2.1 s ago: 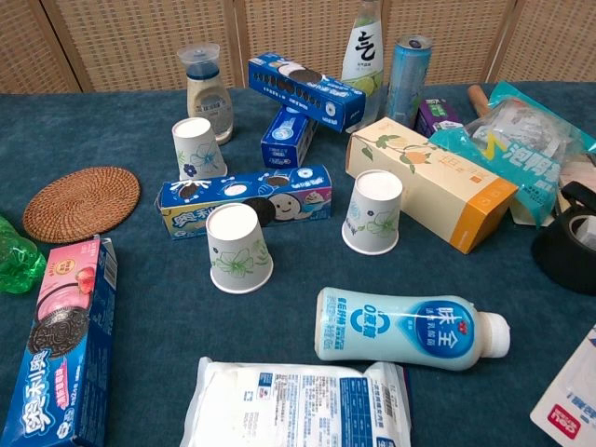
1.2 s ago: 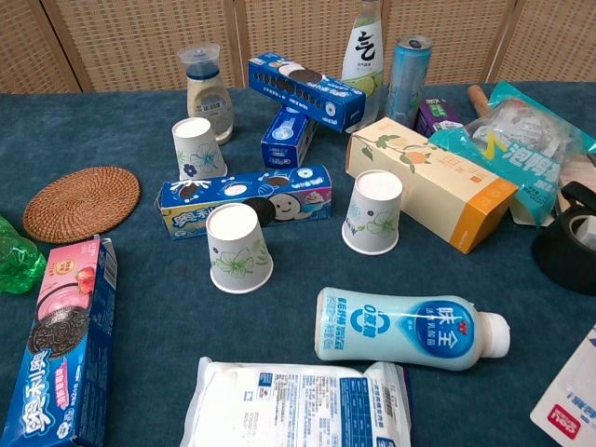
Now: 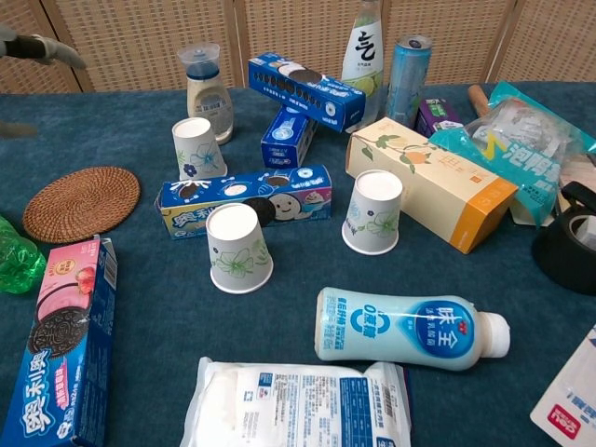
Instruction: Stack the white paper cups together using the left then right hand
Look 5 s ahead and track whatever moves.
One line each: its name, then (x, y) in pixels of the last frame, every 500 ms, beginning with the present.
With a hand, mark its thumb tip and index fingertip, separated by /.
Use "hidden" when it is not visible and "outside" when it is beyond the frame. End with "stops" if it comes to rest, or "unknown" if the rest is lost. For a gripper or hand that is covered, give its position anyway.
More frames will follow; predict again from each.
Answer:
white paper cup with blue flower: (199, 152) (199, 152) (199, 152) (200, 151) (200, 150) (201, 137) (207, 110) (209, 117) (209, 166) (223, 186) (231, 214)
left robot hand: (35, 131)/(84, 66) (145, 149)/(182, 91) (181, 164)/(210, 114) (189, 151)/(217, 108) (192, 147)/(220, 106) (191, 131)/(222, 88) (191, 101)/(233, 51) (185, 104)/(241, 51) (185, 153)/(247, 102) (199, 173)/(262, 123) (201, 186)/(266, 139)

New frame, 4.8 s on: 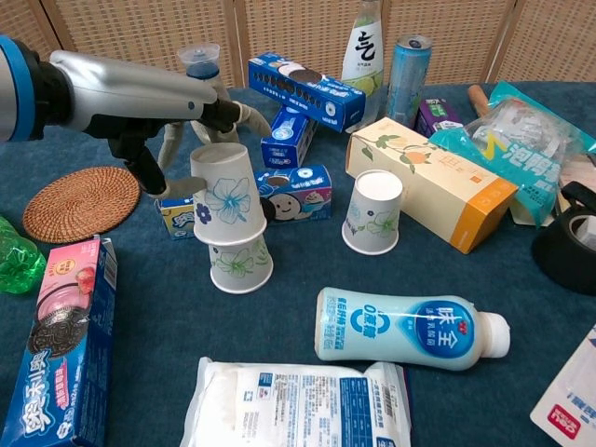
white paper cup with blue flower: (227, 195) (237, 243) stops
white paper cup with green flower: (373, 212) (373, 212) (373, 212) (373, 212) (373, 212) (373, 212) (373, 212) (373, 212) (376, 216) (376, 218) (363, 198)
left robot hand: (205, 183)/(269, 135) (195, 191)/(261, 144) (111, 133)/(183, 77) outside outside outside outside outside outside outside outside
right robot hand: outside outside outside outside outside outside (455, 224)/(402, 127) (407, 231)/(362, 156) (407, 230)/(371, 149) (402, 224)/(369, 142) (389, 203)/(353, 116)

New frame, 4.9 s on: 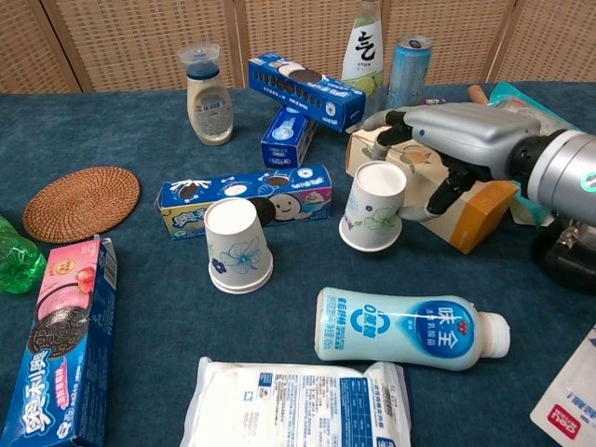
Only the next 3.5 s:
white paper cup with green flower: (373, 207) (321, 162) (263, 167) (250, 178) (241, 189) (242, 207) (236, 237) (236, 237)
right robot hand: (399, 212)/(363, 128) (352, 168)/(311, 68) (294, 174)/(250, 66) (279, 185)/(242, 84) (268, 195)/(235, 100) (271, 206)/(233, 116) (299, 199)/(252, 123) (400, 159)/(357, 75)

